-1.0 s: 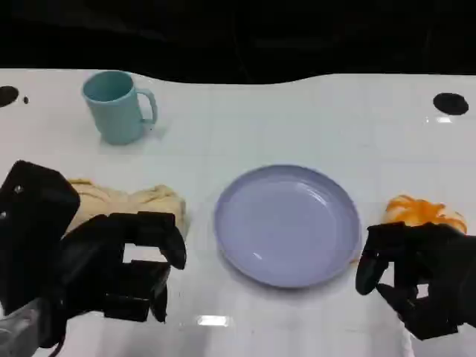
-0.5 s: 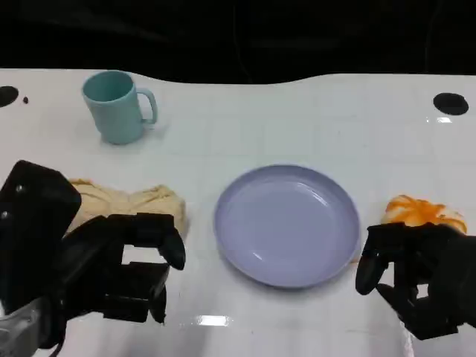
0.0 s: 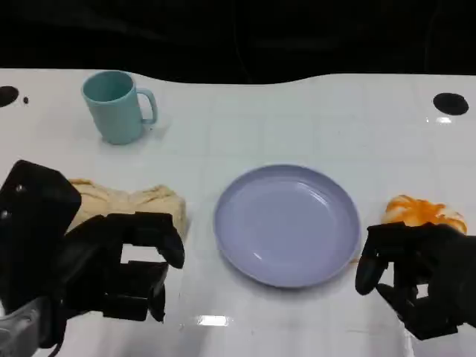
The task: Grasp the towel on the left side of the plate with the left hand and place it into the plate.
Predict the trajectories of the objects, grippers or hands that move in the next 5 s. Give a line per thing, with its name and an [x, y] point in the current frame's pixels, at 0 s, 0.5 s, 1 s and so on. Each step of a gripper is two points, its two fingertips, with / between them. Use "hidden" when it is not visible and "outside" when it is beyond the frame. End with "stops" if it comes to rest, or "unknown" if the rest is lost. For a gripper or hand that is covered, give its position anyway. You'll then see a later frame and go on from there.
rolled beige towel: [119, 210] [119, 210] [119, 210] [119, 210] [119, 210] [118, 206] [117, 211] [132, 205] [191, 188] [241, 203] [276, 232]
left black robot gripper: [166, 266]/[178, 266] [171, 243]/[185, 212] [161, 232]/[177, 185] [142, 227]/[159, 177] [123, 223]/[141, 169] [123, 222]/[138, 187] [124, 226]/[139, 197] [139, 225]/[151, 189] [196, 210]/[208, 169] [246, 224]/[262, 179] [279, 246]/[300, 203]
right black robot gripper: [376, 286]/[361, 292] [372, 287]/[357, 293] [370, 287]/[354, 293] [369, 286]/[353, 292] [368, 285]/[353, 292] [368, 287]/[353, 294] [368, 288]/[352, 294] [368, 289]/[352, 295] [366, 289]/[351, 295] [364, 290]/[348, 297] [362, 292]/[345, 299]

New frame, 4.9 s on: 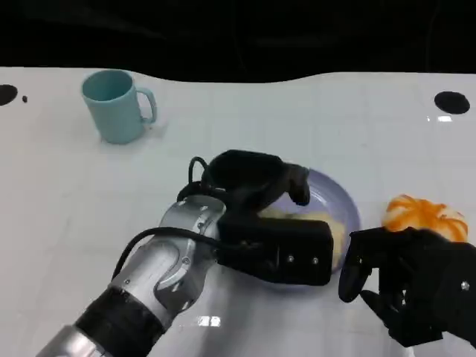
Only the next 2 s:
left black robot gripper: [283, 249]/[303, 203] [263, 236]/[287, 201] [242, 222]/[272, 200] [222, 208]/[257, 198] [178, 239]/[196, 237]

